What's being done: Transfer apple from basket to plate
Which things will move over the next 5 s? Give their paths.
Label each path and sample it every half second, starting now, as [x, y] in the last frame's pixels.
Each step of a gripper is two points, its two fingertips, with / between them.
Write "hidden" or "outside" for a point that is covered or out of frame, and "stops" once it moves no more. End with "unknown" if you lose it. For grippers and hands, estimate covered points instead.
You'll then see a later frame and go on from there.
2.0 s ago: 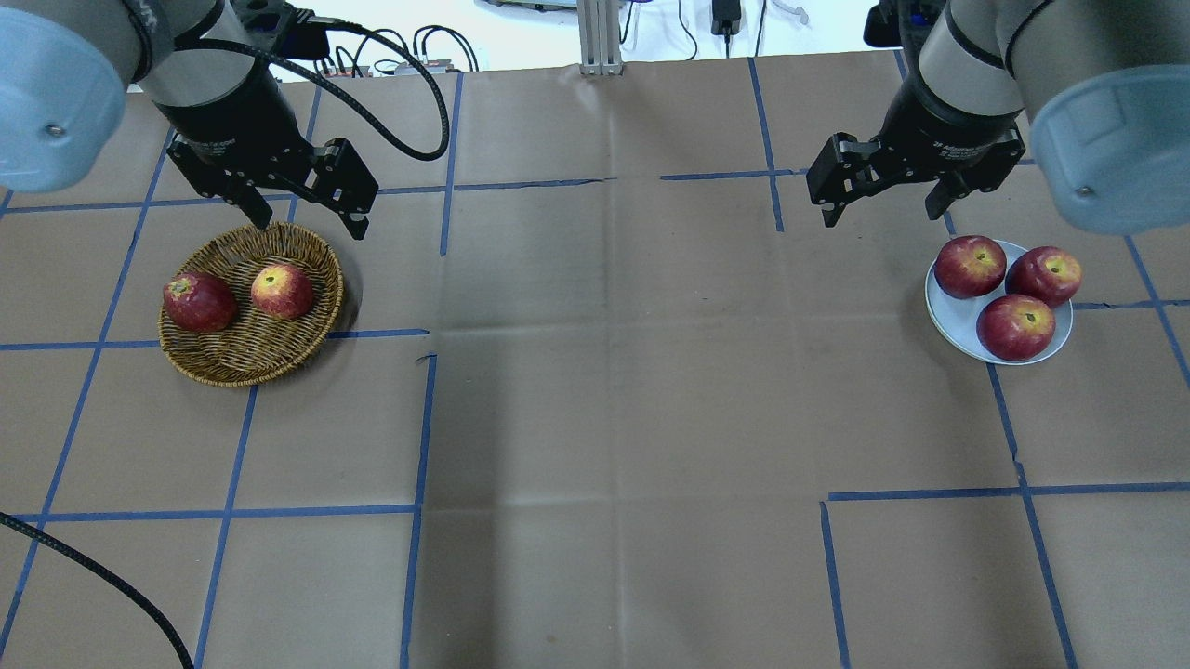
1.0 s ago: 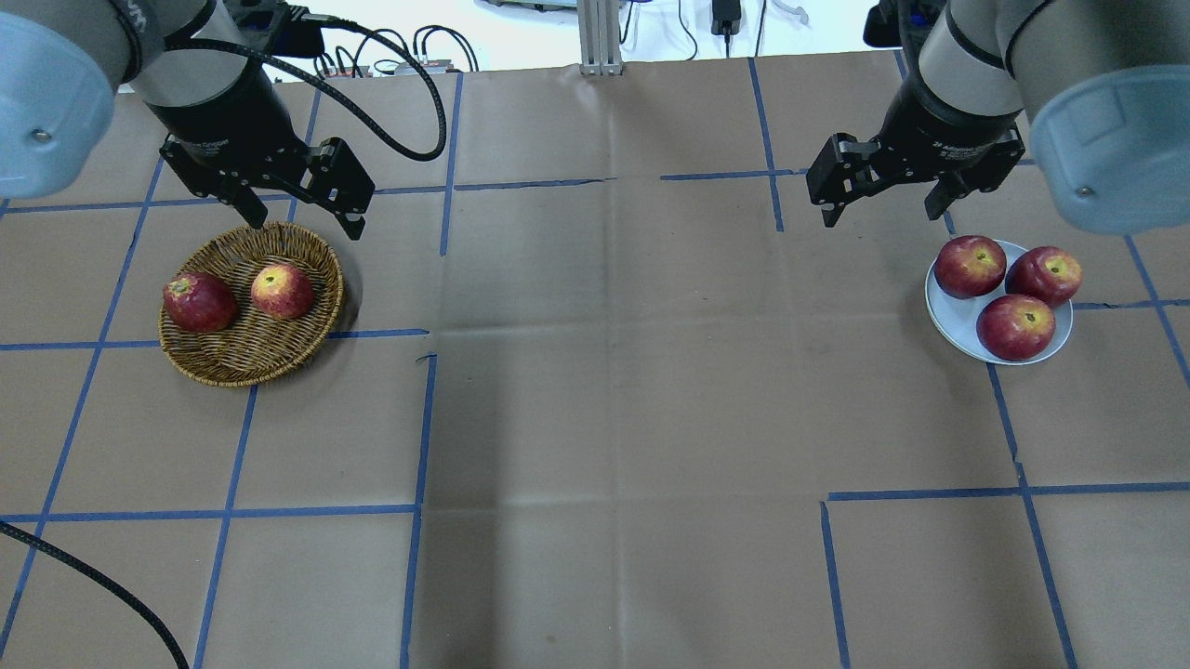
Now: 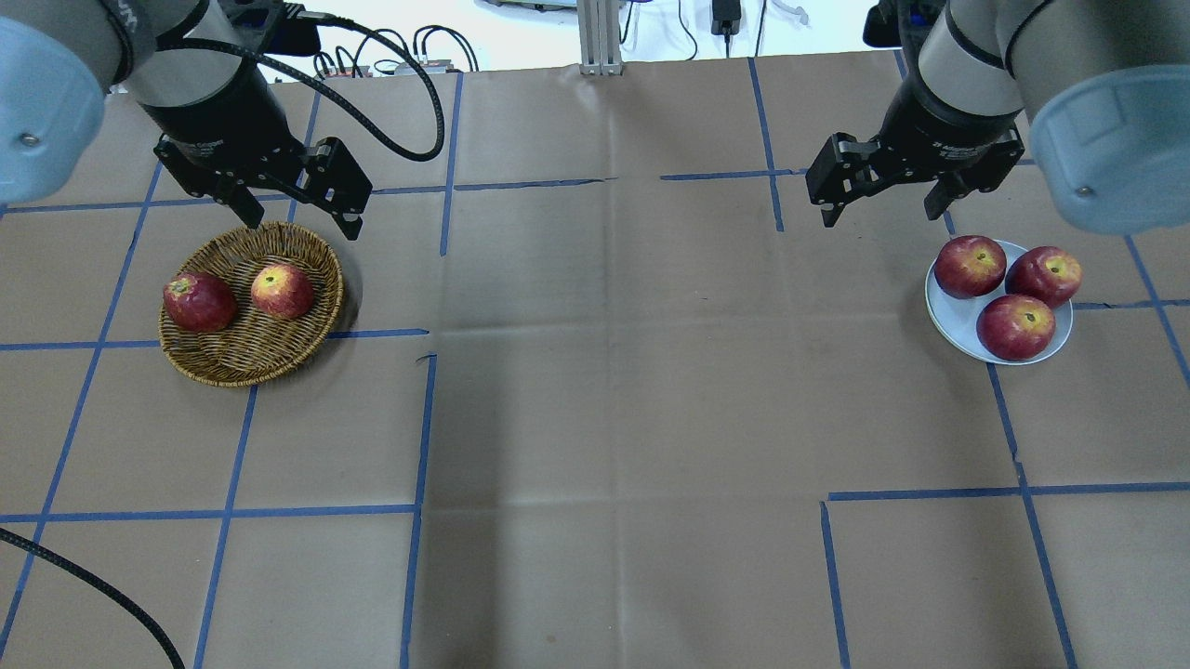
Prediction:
red-yellow apple: [281, 292] [281, 292] [281, 292] [281, 292] [281, 292] [281, 292] [282, 277] [329, 255] [465, 258] [554, 288] [587, 300]
robot's left gripper: [265, 221]/[353, 229] [254, 221]/[340, 233] [219, 256]/[289, 271] [231, 278]/[289, 297] [252, 275]/[303, 299] [268, 290]/[307, 308] [274, 289]/[303, 303] [309, 250]/[342, 259] [456, 261]/[492, 266] [552, 294]/[588, 298] [591, 312]/[624, 317]

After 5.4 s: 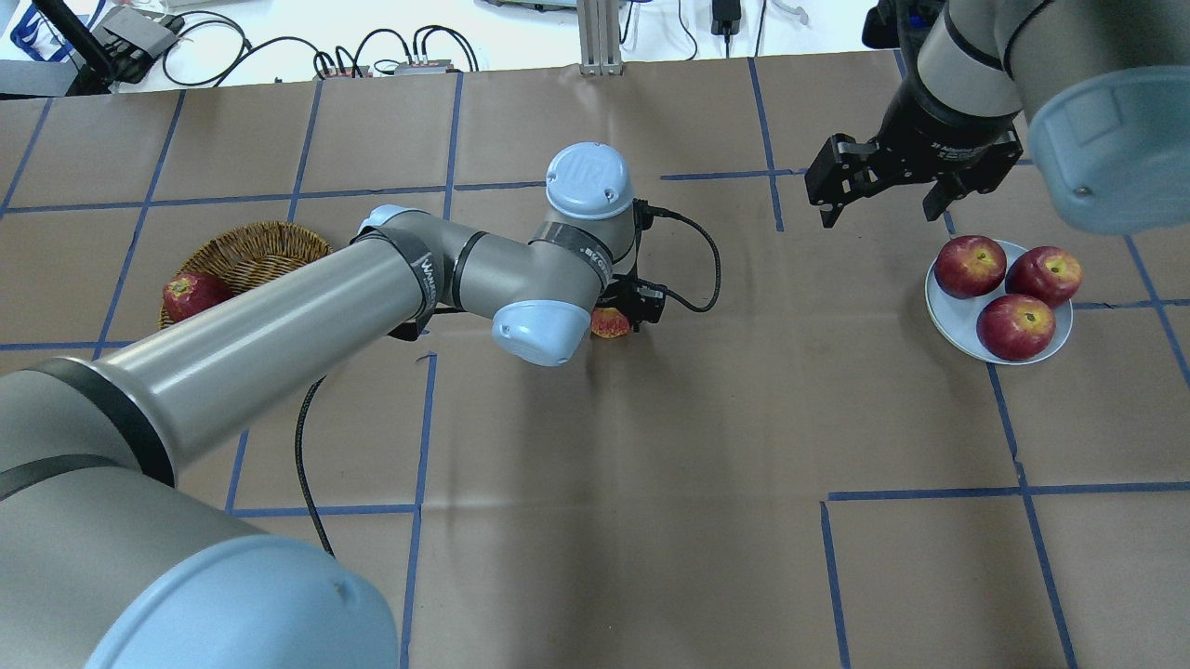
red-yellow apple: [612, 308] [612, 308] [612, 308] [612, 308] [612, 308] [612, 308] [612, 308] [612, 308] [623, 282] [706, 243] [915, 224]
robot's left gripper: [588, 311]/[629, 316] [552, 268]/[619, 275] [400, 205]/[484, 212] [252, 214]/[346, 211] [267, 218]/[358, 222] [286, 220]/[376, 230] [285, 210]/[377, 221] [294, 207]/[383, 217] stops
robot's right gripper: [830, 218]/[924, 212] [829, 217]/[924, 212] [828, 213]/[923, 208] [749, 211]/[840, 205] [634, 242]/[715, 239] [593, 275]/[665, 271] [579, 297]/[644, 293] [588, 307]/[638, 303] [603, 278]/[641, 277] [716, 228]/[760, 225] [897, 219]/[943, 210]

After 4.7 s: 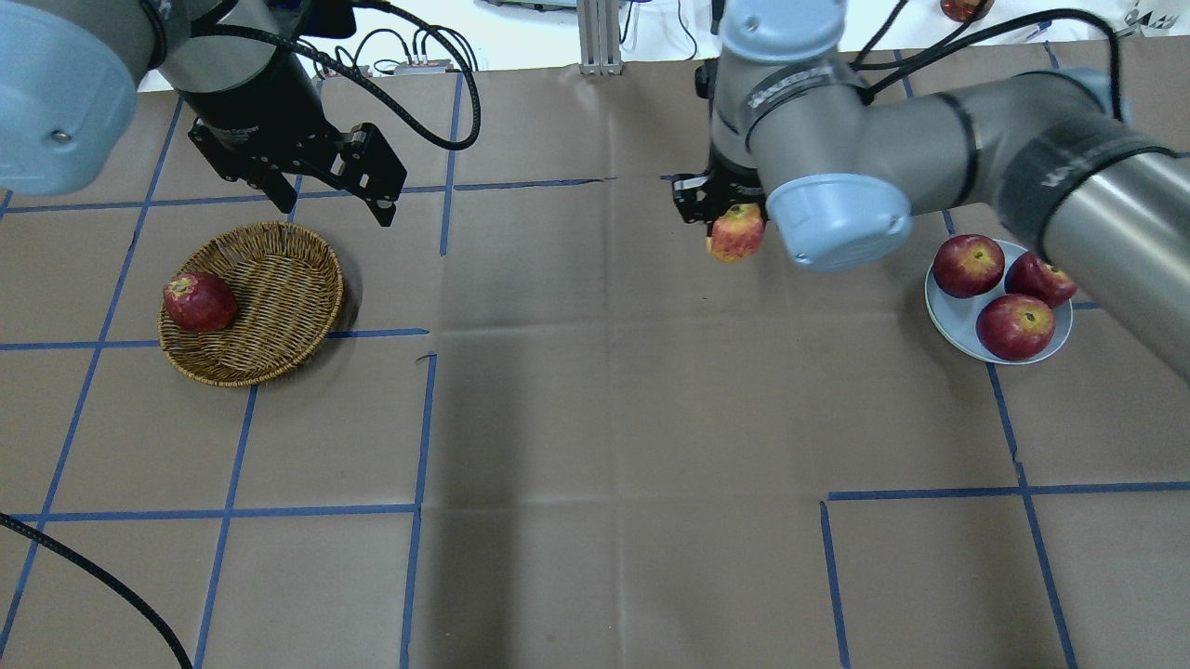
red-yellow apple: [734, 230] [977, 226] [1046, 246] [1052, 258] [1041, 266] stops
robot's right gripper: [770, 220]/[815, 216] [950, 224]/[996, 215] [1037, 245]/[1078, 235] [1031, 255]/[1070, 246] [1021, 264]/[1059, 255] [1015, 255]/[1084, 238] [1001, 218]/[1075, 196] [915, 208]/[999, 194] [822, 234]/[911, 225] [821, 241]/[913, 230] [835, 235]/[930, 224]

